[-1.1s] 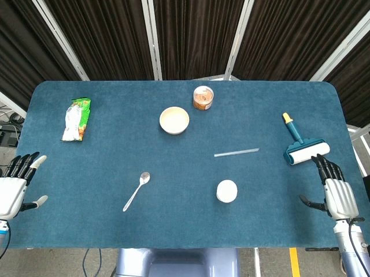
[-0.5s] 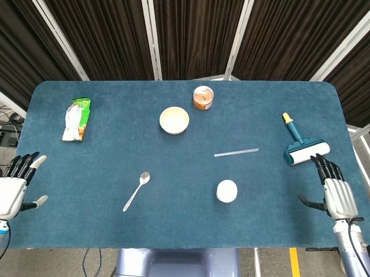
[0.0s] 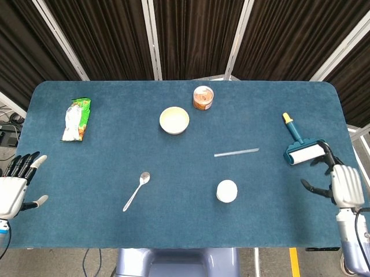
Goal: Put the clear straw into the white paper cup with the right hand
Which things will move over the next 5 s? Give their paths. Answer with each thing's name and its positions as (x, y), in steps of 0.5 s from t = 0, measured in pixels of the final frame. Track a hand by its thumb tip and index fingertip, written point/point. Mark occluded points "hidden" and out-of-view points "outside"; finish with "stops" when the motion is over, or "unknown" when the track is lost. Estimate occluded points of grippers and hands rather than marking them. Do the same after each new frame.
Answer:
clear straw: (236, 152) (236, 152) (236, 152) (236, 152) (236, 152) (236, 152) (236, 152) (236, 153) (237, 153) (238, 142) (235, 137)
right robot hand: (301, 180)/(317, 142) (275, 158)/(278, 134) (241, 151)/(242, 136) (227, 155)/(227, 145) (227, 156)/(226, 147) (226, 156)/(225, 148) (228, 155)/(227, 149) (229, 156)/(228, 151) (229, 155)/(228, 150) (229, 144)/(230, 139) (230, 137)/(232, 132)

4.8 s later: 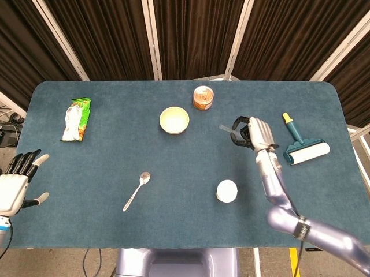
clear straw: (238, 134) (227, 145) (212, 163) (214, 170) (223, 174) (229, 175) (231, 180) (226, 179) stops
right robot hand: (231, 134)/(233, 129) (226, 144)/(229, 138) (211, 162)/(213, 157) (214, 169)/(216, 164) (223, 172)/(225, 167) (229, 174)/(231, 169) (231, 177)/(234, 173) (233, 175)/(238, 164) (264, 157)/(278, 138) (291, 157)/(309, 126) (294, 173)/(309, 134)

